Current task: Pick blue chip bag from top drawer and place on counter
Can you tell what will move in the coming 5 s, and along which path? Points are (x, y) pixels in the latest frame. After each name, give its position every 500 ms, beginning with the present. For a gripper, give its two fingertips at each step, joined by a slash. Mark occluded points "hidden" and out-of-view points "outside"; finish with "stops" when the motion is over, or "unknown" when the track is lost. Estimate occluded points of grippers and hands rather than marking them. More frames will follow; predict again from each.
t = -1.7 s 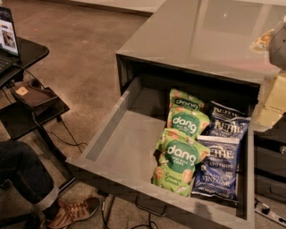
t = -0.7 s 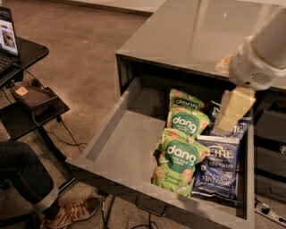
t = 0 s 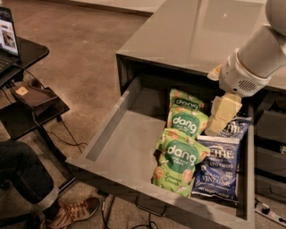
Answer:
robot gripper: (210, 134)/(216, 100) (220, 144)/(228, 112) (222, 153)/(231, 122) (219, 161)/(229, 131) (217, 169)/(227, 140) (212, 172)/(225, 145) (211, 173)/(223, 145) (210, 176)/(222, 149) (211, 181)/(223, 154) (212, 182)/(224, 157) (212, 180)/(223, 159)

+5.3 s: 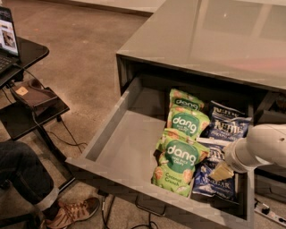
blue Kettle chip bag: (216, 170) (215, 169) (215, 169) (217, 169) (217, 168) (222, 162) (228, 154) (232, 146) (236, 137) (232, 131) (214, 131)
robot gripper: (212, 179)/(223, 159) (211, 178)/(221, 158) (210, 175)/(218, 156) (211, 169)/(216, 158) (212, 167)/(216, 158) (219, 161)/(224, 152) (227, 153)/(231, 144) (232, 145)/(237, 134) (236, 137)/(243, 125) (232, 131)/(239, 118) (213, 131)/(219, 118)

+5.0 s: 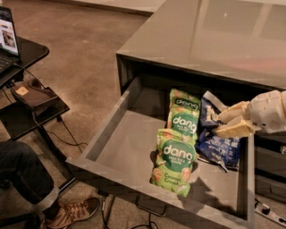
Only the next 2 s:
blue Kettle chip bag: (214, 131) (209, 131) (203, 132) (195, 134) (182, 137)
robot gripper: (213, 131)/(219, 118) (207, 132)/(212, 117) (202, 133)/(206, 117) (194, 135)/(198, 118) (182, 138)/(185, 119)

